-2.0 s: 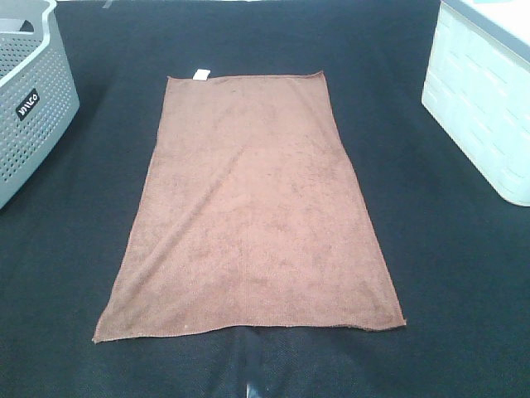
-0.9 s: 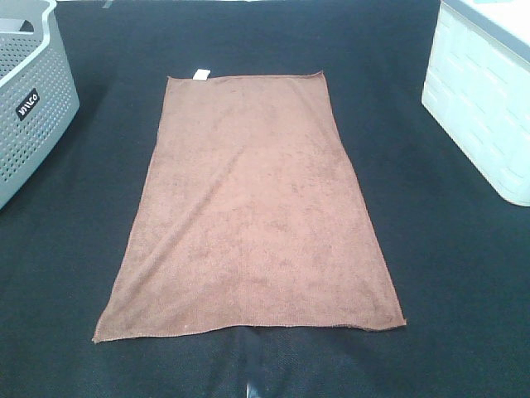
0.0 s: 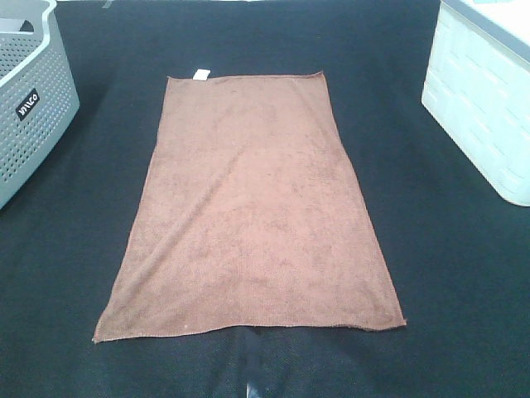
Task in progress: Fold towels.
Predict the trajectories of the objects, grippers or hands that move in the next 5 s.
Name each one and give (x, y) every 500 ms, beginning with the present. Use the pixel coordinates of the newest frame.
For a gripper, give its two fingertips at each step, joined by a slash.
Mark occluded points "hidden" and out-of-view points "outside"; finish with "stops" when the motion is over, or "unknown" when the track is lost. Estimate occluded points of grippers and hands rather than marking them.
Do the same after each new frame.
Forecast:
left gripper: outside outside outside outside outside outside outside outside outside (121, 270)/(76, 302) (156, 273)/(106, 306)
right gripper: outside outside outside outside outside outside outside outside outside (397, 273)/(451, 294) (373, 275)/(419, 298)

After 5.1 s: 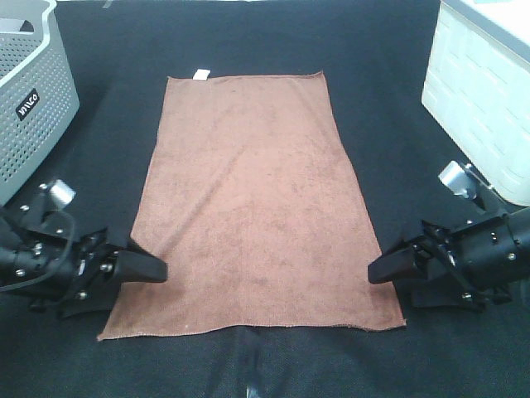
brown towel: (249, 221) (251, 217) (252, 218) (247, 229) (245, 214) (242, 196) (242, 178) (245, 160) (248, 141) (248, 145) (248, 146)
left gripper: (166, 272)/(114, 305) (153, 294)/(143, 302) (145, 306)/(139, 312) (112, 314)/(107, 321) (109, 264)/(104, 271) (109, 208)/(105, 215) (129, 151)/(125, 157) (161, 106)/(155, 113) (186, 78)/(175, 86) (191, 82)/(179, 95) (203, 87)/(177, 93)
right gripper: (369, 274)/(412, 298) (358, 289)/(369, 296) (364, 295)/(370, 301) (387, 303)/(393, 310) (379, 250)/(385, 256) (368, 188)/(374, 193) (353, 134)/(359, 138) (340, 102)/(345, 107) (334, 90)/(340, 95) (318, 96)/(350, 103) (324, 87)/(365, 90)

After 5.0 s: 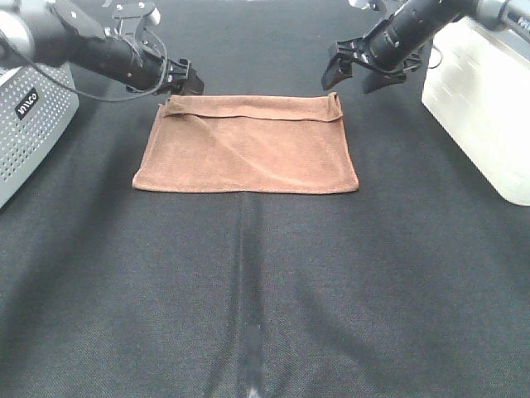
brown towel: (248, 146) (248, 146) (248, 146) (248, 146) (248, 146) (250, 147) (247, 157) (242, 176) (240, 159) (238, 145) (238, 145)
left gripper: (203, 87)/(177, 93) (189, 108)/(151, 115) (165, 126)/(124, 137) (139, 145)/(96, 159) (157, 164)/(124, 177) (173, 171)/(150, 174) (154, 187)/(148, 188) (136, 206)/(130, 207) (142, 162)/(136, 164) (153, 129)/(147, 131) (163, 127)/(147, 131)
right gripper: (324, 87)/(365, 90) (332, 99)/(376, 109) (339, 120)/(382, 129) (346, 143)/(389, 151) (335, 165)/(372, 173) (335, 174)/(356, 174) (341, 187)/(348, 186) (351, 204)/(358, 203) (346, 161)/(352, 160) (336, 129)/(343, 129) (326, 131)/(344, 135)

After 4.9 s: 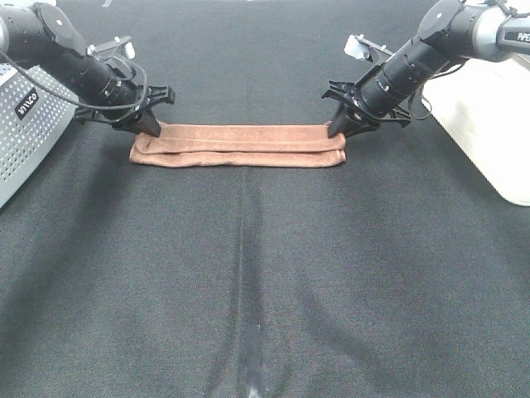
brown towel: (238, 145) (238, 145) (238, 145) (238, 145) (239, 145) (229, 141) (226, 138) (253, 140) (269, 141) stops
left gripper: (159, 133)/(153, 135) (172, 114)/(130, 124) (175, 140)/(132, 151) (173, 141)/(133, 151) (160, 146)/(148, 148) (146, 126)/(139, 128) (166, 98)/(154, 104) (253, 92)/(226, 108) (288, 82)/(252, 105) (243, 66)/(206, 90) (198, 50)/(161, 75)
right gripper: (330, 134)/(339, 135) (317, 122)/(357, 135) (321, 127)/(363, 138) (321, 127)/(363, 138) (321, 127)/(363, 138) (322, 119)/(364, 132) (325, 105)/(368, 121) (328, 100)/(372, 115) (312, 91)/(355, 110) (266, 80)/(306, 104) (219, 68)/(257, 99)

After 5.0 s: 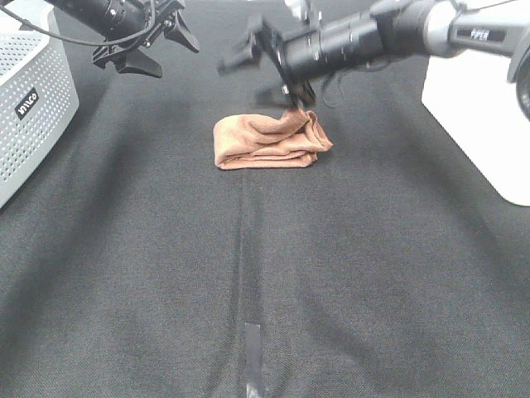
left gripper: (198, 50)/(161, 75) (198, 56)/(161, 80) (195, 64)/(157, 86) (163, 43)/(122, 53) (92, 33)/(71, 32) outside outside outside outside outside outside
right gripper: (219, 68)/(257, 99) (287, 110)/(326, 129) (303, 118)/(342, 135) (331, 91)/(378, 103) (396, 85)/(457, 92) (490, 172)/(523, 187) outside outside outside outside outside

